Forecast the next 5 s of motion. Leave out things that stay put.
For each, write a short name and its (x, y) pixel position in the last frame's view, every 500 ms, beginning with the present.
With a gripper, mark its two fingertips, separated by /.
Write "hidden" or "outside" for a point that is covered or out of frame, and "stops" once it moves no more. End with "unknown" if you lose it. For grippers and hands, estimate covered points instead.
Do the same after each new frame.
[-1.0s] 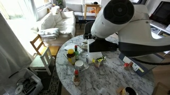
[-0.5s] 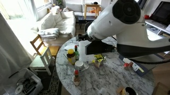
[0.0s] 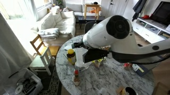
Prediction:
translucent plastic cup: (82, 57) (80, 56) (79, 58) (79, 60) (79, 62) (78, 63) (78, 63) (78, 63) (78, 63) stops
gripper: (85, 44)/(75, 47) (82, 41)/(71, 44) (81, 44)/(71, 46) (81, 46)/(71, 49) (81, 47)/(71, 50) (81, 49)/(71, 51) (82, 50)/(71, 53) (82, 49)/(71, 51) (83, 53)/(73, 55) (88, 52)/(77, 53) (90, 52)/(79, 53)

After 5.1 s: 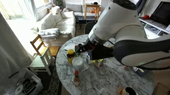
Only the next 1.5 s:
gripper: (90, 52)/(79, 54) (93, 51)/(82, 51) (100, 44)/(89, 45) (103, 41)/(91, 43)

